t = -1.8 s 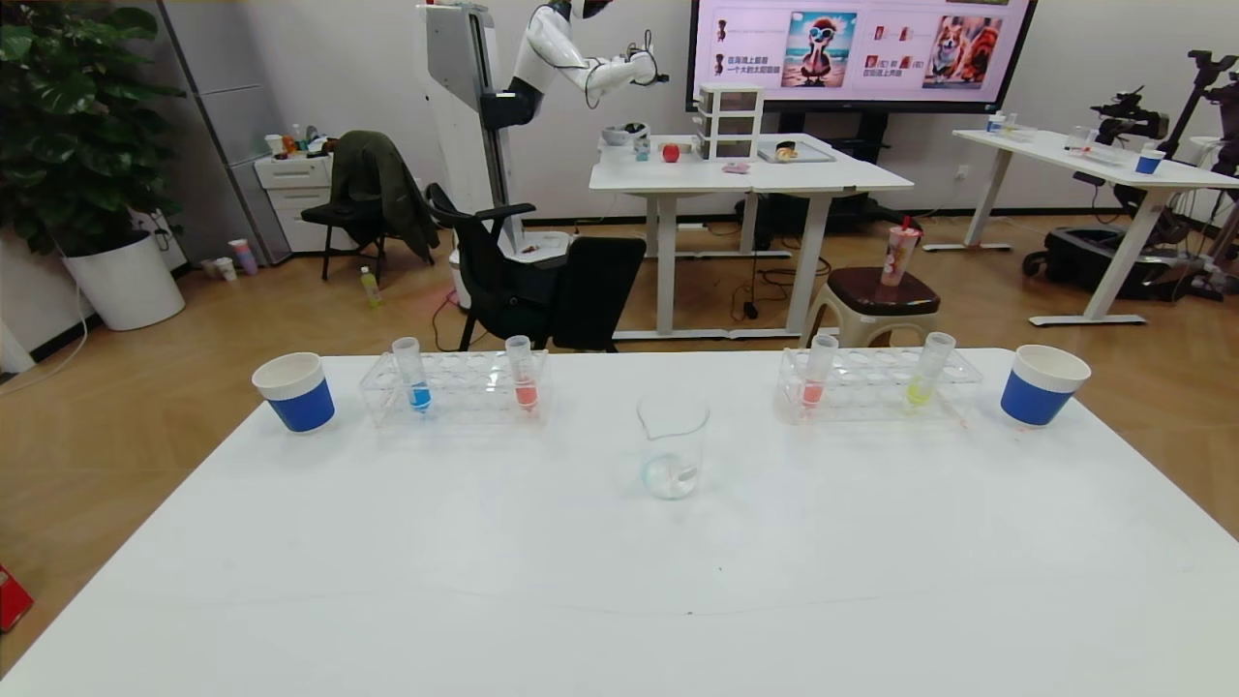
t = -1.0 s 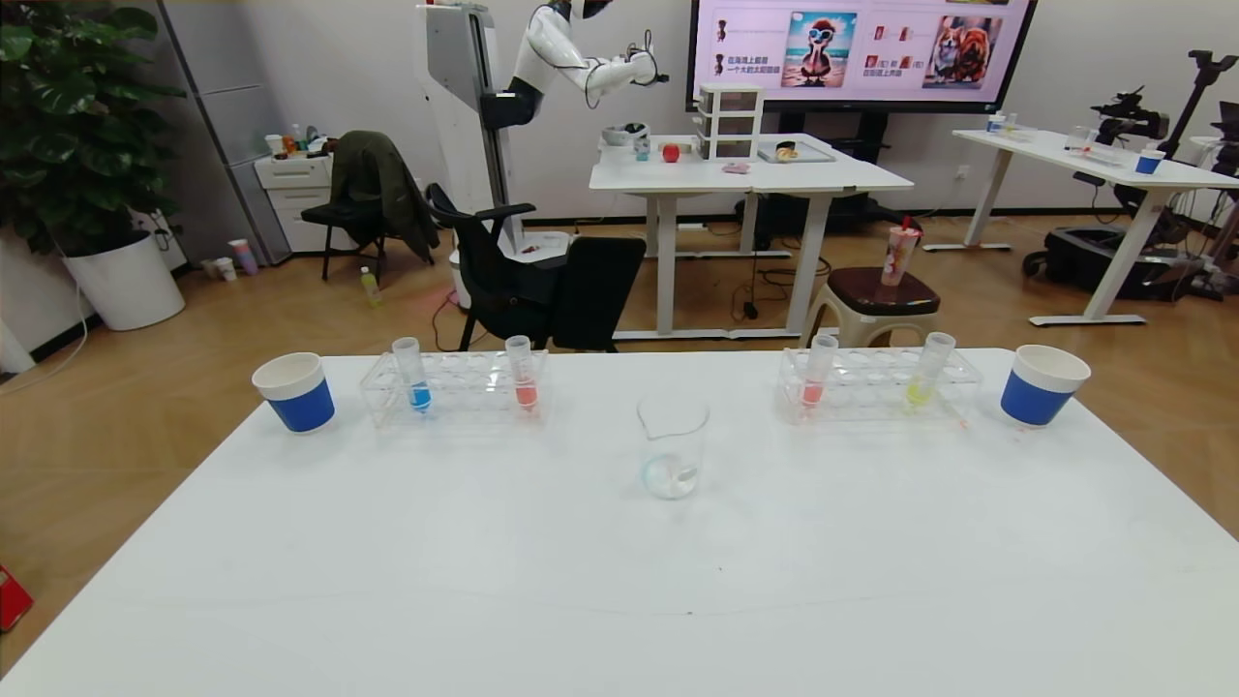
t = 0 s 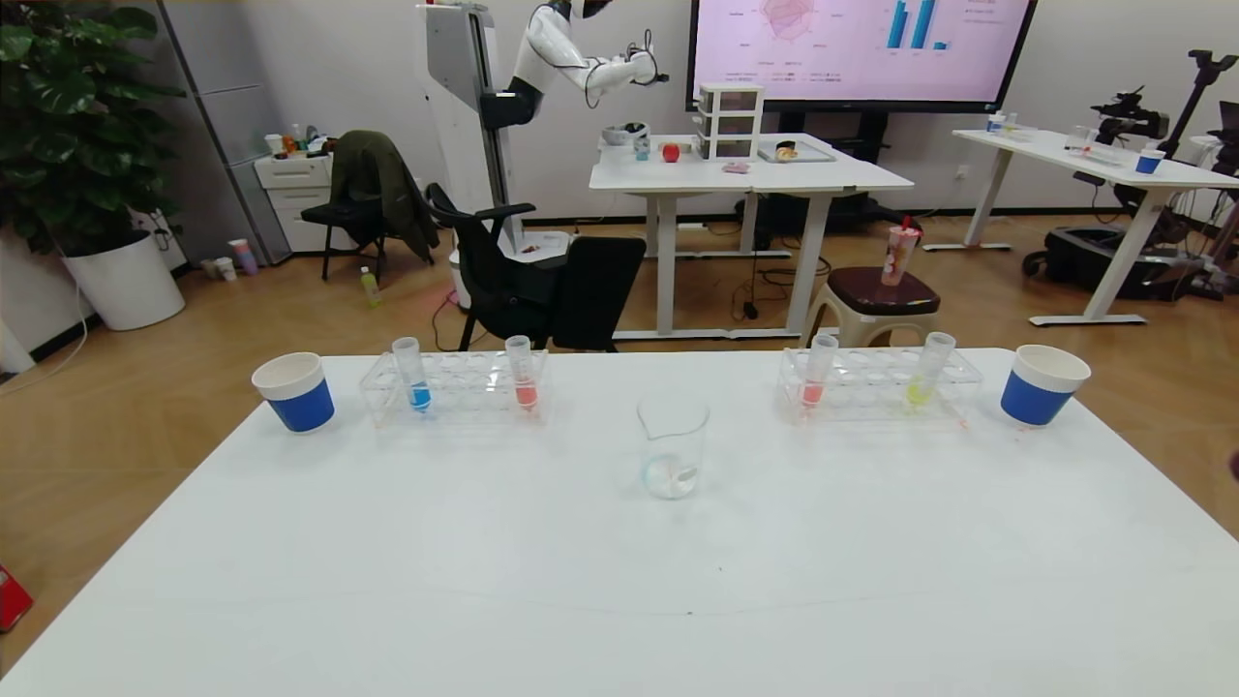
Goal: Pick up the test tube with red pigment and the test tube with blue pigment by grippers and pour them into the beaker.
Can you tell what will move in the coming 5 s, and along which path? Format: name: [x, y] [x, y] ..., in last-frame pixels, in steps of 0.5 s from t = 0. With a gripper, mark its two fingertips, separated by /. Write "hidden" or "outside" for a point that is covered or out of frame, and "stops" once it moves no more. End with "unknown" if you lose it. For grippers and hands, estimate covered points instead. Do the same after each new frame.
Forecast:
test tube with red pigment: [817, 374] [817, 374] [817, 374] [817, 374] [817, 374] [817, 374] [817, 372] [819, 359] [810, 326] [760, 318] [721, 332]
robot's right gripper: outside [981, 299]/[1085, 288] [848, 328]/[937, 318] [800, 342]/[880, 336] [780, 333]/[850, 329] [776, 337]/[844, 334] [795, 334]/[826, 333] [807, 319]/[827, 319] [810, 271]/[831, 269] [731, 281]/[750, 266] [689, 328]/[702, 304]

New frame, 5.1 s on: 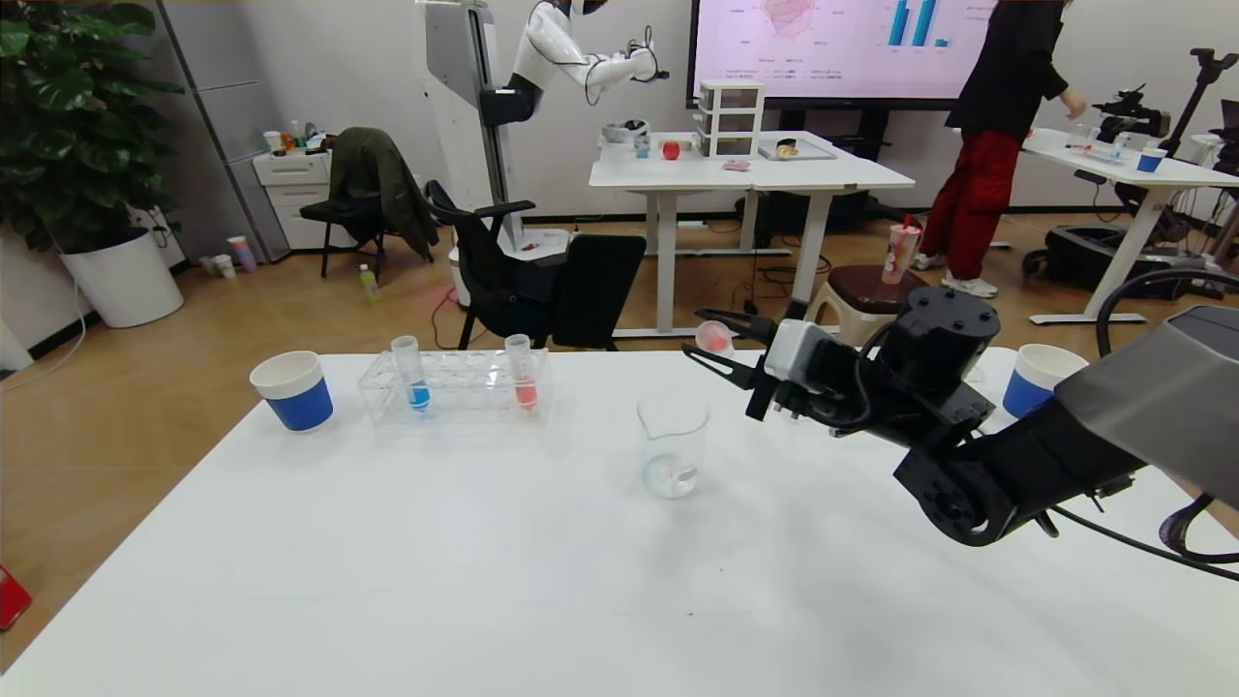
test tube with red pigment: [714, 337] [702, 328] [697, 335] [692, 342] [687, 347] [683, 339] [688, 337] [691, 338] [688, 343] [701, 330] [789, 247]
robot's right gripper: [686, 334]/[698, 308] [674, 323]/[685, 297] [666, 334]/[677, 308] [658, 342]/[668, 317] [654, 357]/[663, 334] [655, 345]/[661, 324] [659, 349]/[665, 328] [664, 352]/[668, 333] [659, 363]/[663, 346] [671, 350]/[675, 330] [765, 214]/[785, 193]

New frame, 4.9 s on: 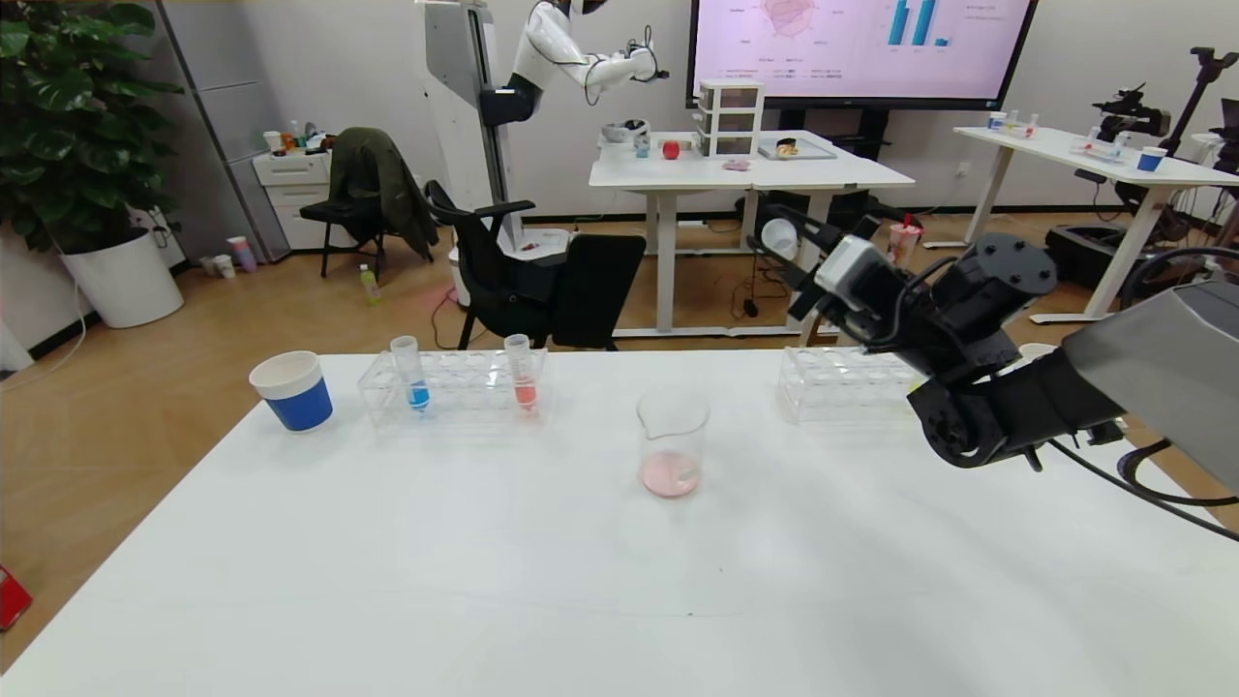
test tube with red pigment: [780, 242] [844, 280] [917, 276] [1038, 267] [1108, 280] [1094, 318] [1077, 346] [1067, 362] [1058, 379] stops
robot's right gripper: [750, 231]/[768, 208] [828, 229]/[851, 222] [901, 224]/[926, 223] [1033, 194]/[1060, 195] [1109, 217]/[1138, 219] [1097, 269]/[1123, 272] [1073, 299]/[1097, 301] [1041, 298]/[1122, 311] [1031, 278]/[1118, 289] [978, 222]/[1071, 226] [1084, 159]/[1206, 156]

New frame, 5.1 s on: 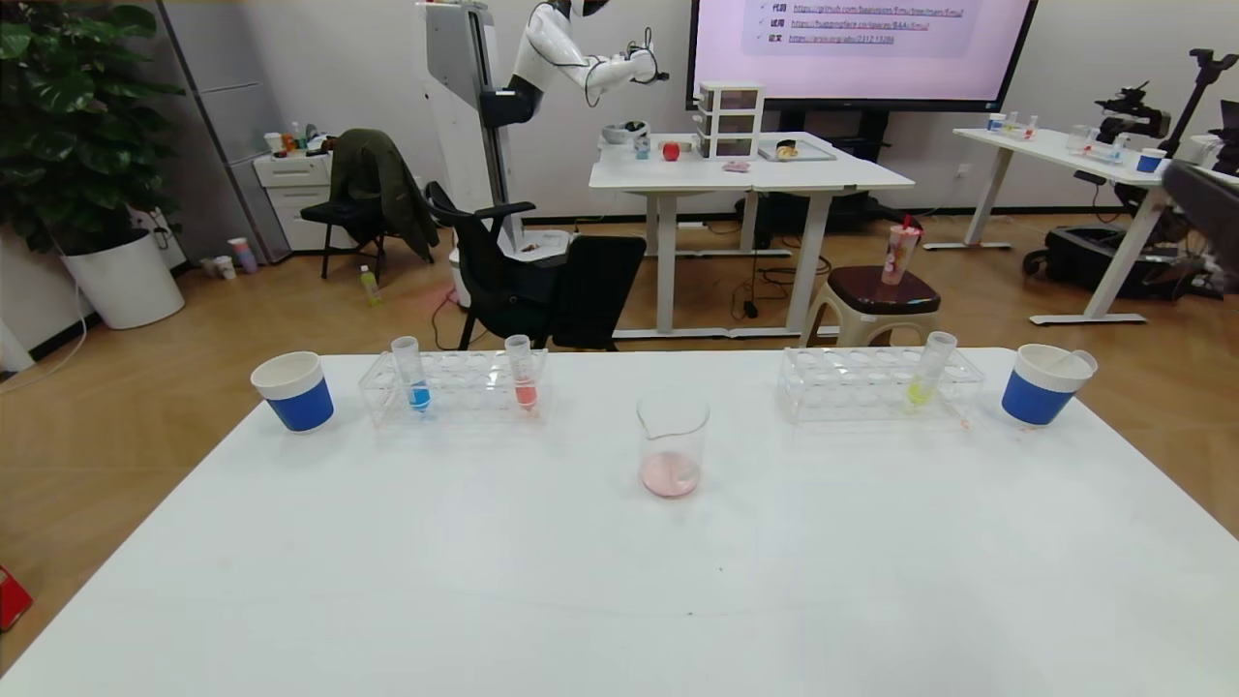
robot's left gripper: outside outside outside outside outside outside outside outside/[18, 680] [74, 345]/[215, 350] [272, 328]/[369, 328] [331, 378]/[412, 373]
robot's right gripper: [1171, 153]/outside outside outside outside outside stops

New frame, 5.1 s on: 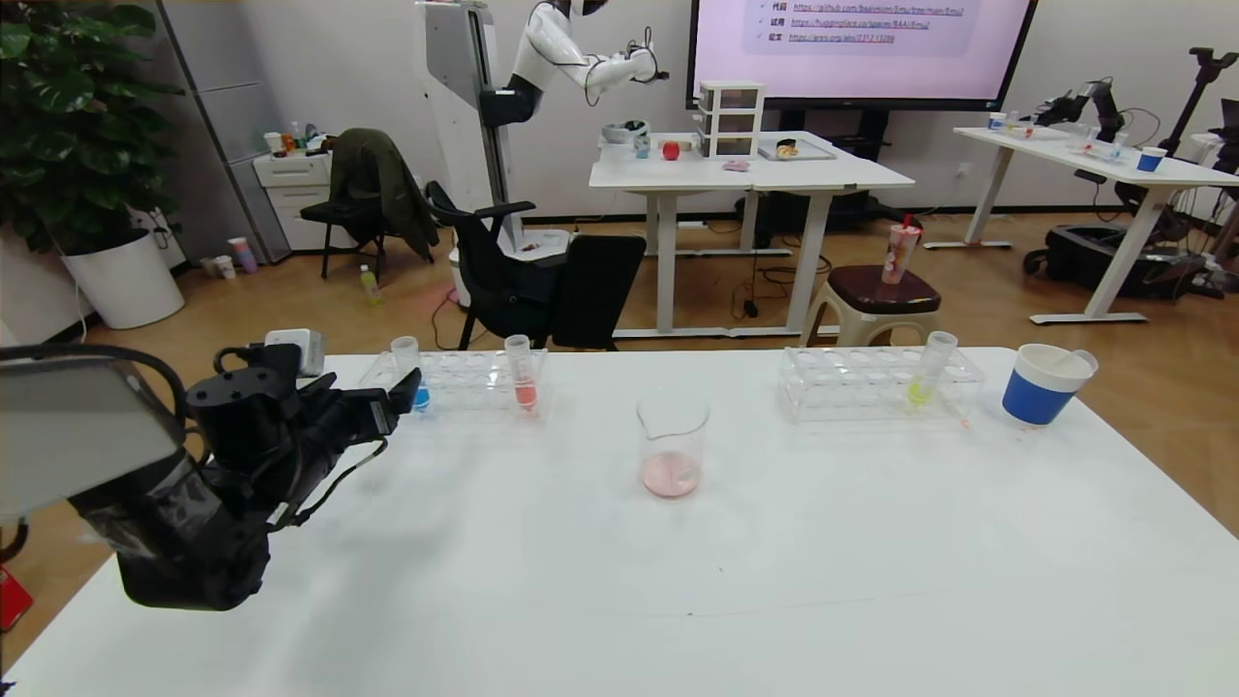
test tube with blue pigment: [412, 376] [412, 376] [410, 372] [406, 364] [392, 319] [434, 285] [532, 275] [618, 286] [672, 299] [677, 308] [668, 318]
robot's left gripper: [335, 379]/[415, 374] [361, 355]/[433, 351] [383, 353]/[425, 350] [394, 341]/[413, 340] [379, 286]/[399, 285] [411, 254]/[432, 255] [546, 230]/[569, 236] [650, 248]/[672, 261] [694, 267]/[710, 289] [711, 286]/[719, 311] [693, 306]/[698, 329]

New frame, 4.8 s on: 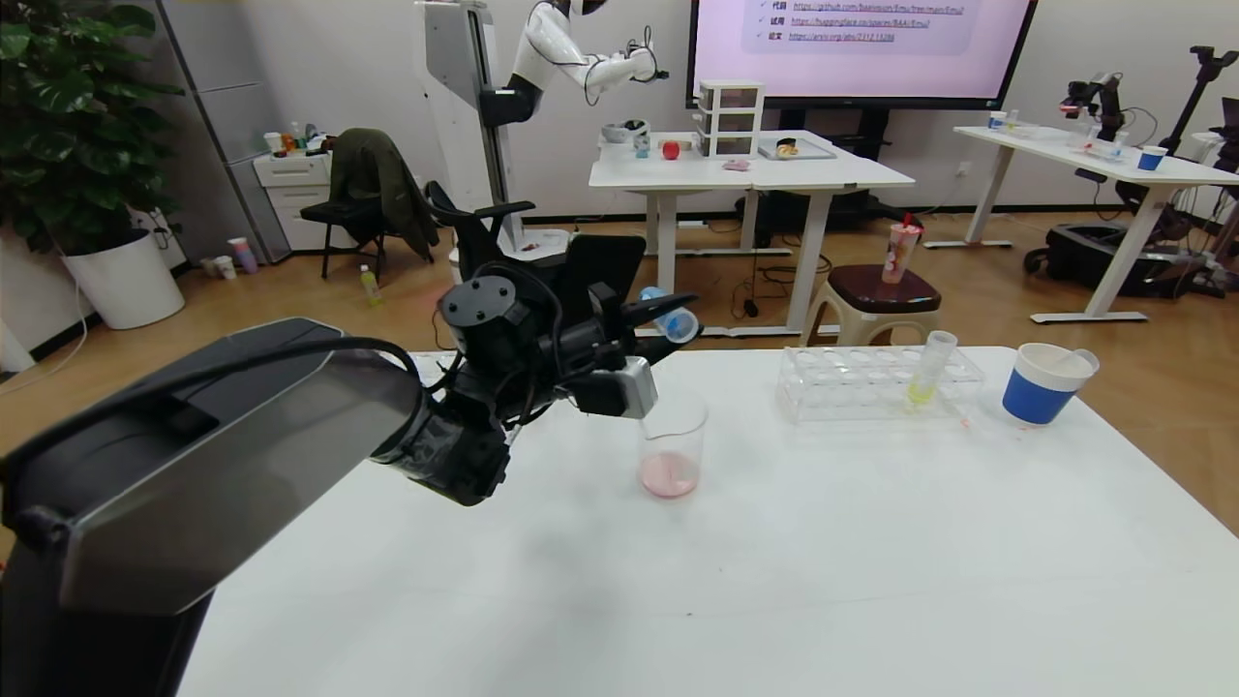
test tube with blue pigment: [668, 316] [668, 322] [668, 328] [666, 331] [666, 329] [657, 329] [653, 329] [632, 278] [608, 219] [534, 239] [459, 259]
robot's left gripper: [701, 299]/[707, 324] [693, 310]/[699, 332] [699, 321]/[704, 341] [699, 325]/[703, 345] [696, 324]/[700, 343] [687, 324]/[691, 343] [686, 328]/[689, 345] [687, 307]/[693, 328] [621, 181]/[641, 199] [496, 179]/[523, 180] [436, 231]/[460, 230]

